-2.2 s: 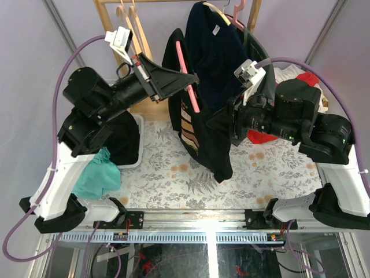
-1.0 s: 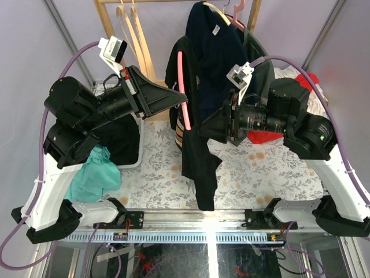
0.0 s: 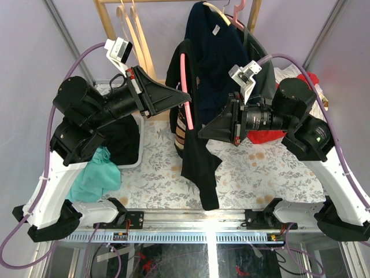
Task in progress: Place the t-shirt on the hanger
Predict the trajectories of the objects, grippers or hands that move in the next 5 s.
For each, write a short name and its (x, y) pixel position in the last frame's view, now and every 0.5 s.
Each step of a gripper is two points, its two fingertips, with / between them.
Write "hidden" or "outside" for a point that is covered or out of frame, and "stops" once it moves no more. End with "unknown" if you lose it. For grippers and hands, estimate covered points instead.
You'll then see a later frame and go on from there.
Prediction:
black printed t-shirt: (193, 125) (194, 126) (194, 127) (194, 129) (196, 130) (198, 127) (200, 128) (202, 128) (203, 126) (205, 125) (206, 124)
pink plastic hanger: (186, 88) (187, 90) (189, 91) (192, 92) (194, 91) (194, 88) (193, 87) (194, 85) (196, 83) (197, 81) (198, 79)
robot's left gripper: (188, 90)/(188, 90) (190, 91)/(190, 91) (189, 96)/(189, 96) (197, 96)/(197, 96) (197, 92)/(197, 92) (202, 83)/(202, 83) (201, 82)/(201, 82) (200, 76)/(200, 76) (204, 70)/(204, 70) (206, 67)/(206, 67) (205, 63)/(205, 63)
robot's right gripper: (198, 133)/(198, 133) (199, 132)/(203, 124) (197, 123)/(201, 117) (195, 125)/(197, 123) (202, 121)/(202, 121) (198, 113)/(198, 113) (203, 107)/(203, 107) (205, 109)/(210, 106) (219, 121)/(227, 115) (210, 122)/(220, 115) (215, 117)/(226, 109)

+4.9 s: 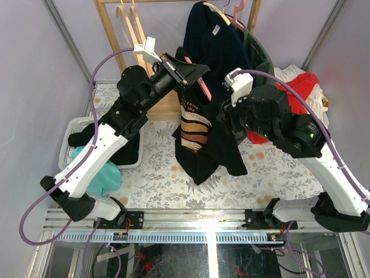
black printed t-shirt: (206, 124) (207, 122) (209, 119) (217, 116) (228, 97) (240, 77) (219, 92) (217, 95) (215, 89) (208, 84) (209, 83)
pink plastic hanger: (198, 79) (200, 76) (202, 72) (216, 67) (231, 44) (242, 17) (207, 41) (206, 40) (209, 31) (204, 26) (203, 24)
robot's left gripper: (205, 64)/(205, 64) (205, 60)/(205, 60) (207, 54)/(207, 54) (184, 37)/(191, 31) (150, 42)/(160, 37) (150, 52)/(161, 47) (145, 59)/(156, 56) (148, 66)/(159, 62) (139, 70)/(151, 66) (135, 70)/(148, 66) (135, 70)/(147, 66)
robot's right gripper: (216, 117)/(227, 109) (210, 114)/(219, 107) (218, 104)/(220, 103) (233, 101)/(235, 100) (258, 80)/(261, 79) (258, 49)/(261, 48) (207, 68)/(209, 66) (225, 58)/(227, 57) (224, 46)/(225, 46) (213, 42)/(214, 42) (212, 39)/(213, 39)

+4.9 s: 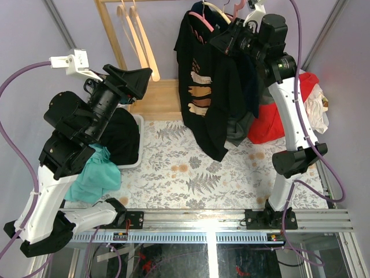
black printed t-shirt: (209, 84) (209, 75) (208, 76) (206, 77) (204, 79) (205, 79) (205, 79) (206, 80) (207, 80) (206, 79) (202, 73)
pink plastic hanger: (202, 25) (209, 13) (206, 15) (203, 18) stops
robot's left gripper: (135, 70)/(147, 66) (136, 70)/(148, 66) (135, 70)/(148, 66) (141, 78)/(154, 75) (155, 97)/(167, 95) (181, 131)/(194, 130) (181, 121)/(192, 120) (175, 102)/(186, 100) (179, 101)/(187, 100) (186, 99)/(186, 99) (180, 65)/(180, 65)
robot's right gripper: (211, 40)/(213, 40) (216, 30)/(218, 31) (213, 29)/(215, 29) (211, 37)/(212, 37) (213, 27)/(229, 28) (242, 57)/(260, 51) (237, 96)/(255, 91) (236, 108)/(253, 103) stops

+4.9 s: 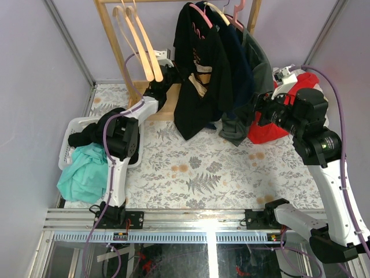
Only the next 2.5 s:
robot's left gripper: (182, 68)/(182, 68) (178, 68)/(178, 68) (172, 89)/(183, 85) (167, 115)/(184, 110) (152, 129)/(169, 126) (139, 142)/(156, 140)
robot's right gripper: (234, 109)/(251, 104) (234, 108)/(252, 104) (234, 111)/(252, 107) (234, 114)/(253, 112) (235, 138)/(253, 139) (243, 145)/(262, 148)

